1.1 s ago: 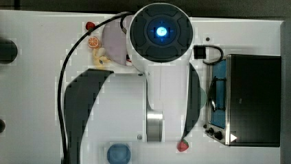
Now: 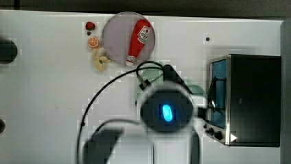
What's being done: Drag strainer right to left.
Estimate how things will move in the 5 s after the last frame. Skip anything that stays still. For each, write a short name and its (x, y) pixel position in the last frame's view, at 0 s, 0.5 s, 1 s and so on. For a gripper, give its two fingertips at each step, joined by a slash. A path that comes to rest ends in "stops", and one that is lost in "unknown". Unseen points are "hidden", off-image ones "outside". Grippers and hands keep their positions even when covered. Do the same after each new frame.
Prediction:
green oval strainer: (156, 96) (156, 96) (156, 96) (152, 97) (140, 99) (123, 98) (105, 98) (95, 97) (83, 98) (74, 98) (66, 98)
gripper: (166, 115)/(149, 91) (154, 118)/(147, 99) (150, 105)/(147, 86) (142, 115)/(141, 97) (132, 114)/(131, 96) (112, 111)/(112, 93) (93, 112)/(92, 94) (81, 110)/(82, 91) (72, 112)/(72, 94) (62, 112)/(63, 94) (52, 109)/(54, 91)

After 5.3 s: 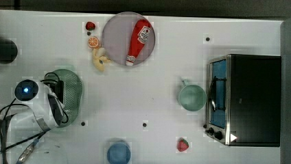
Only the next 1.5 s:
gripper: (53, 111)/(54, 93) (57, 99)/(48, 79) (129, 72)/(110, 46) (240, 102)/(222, 73)

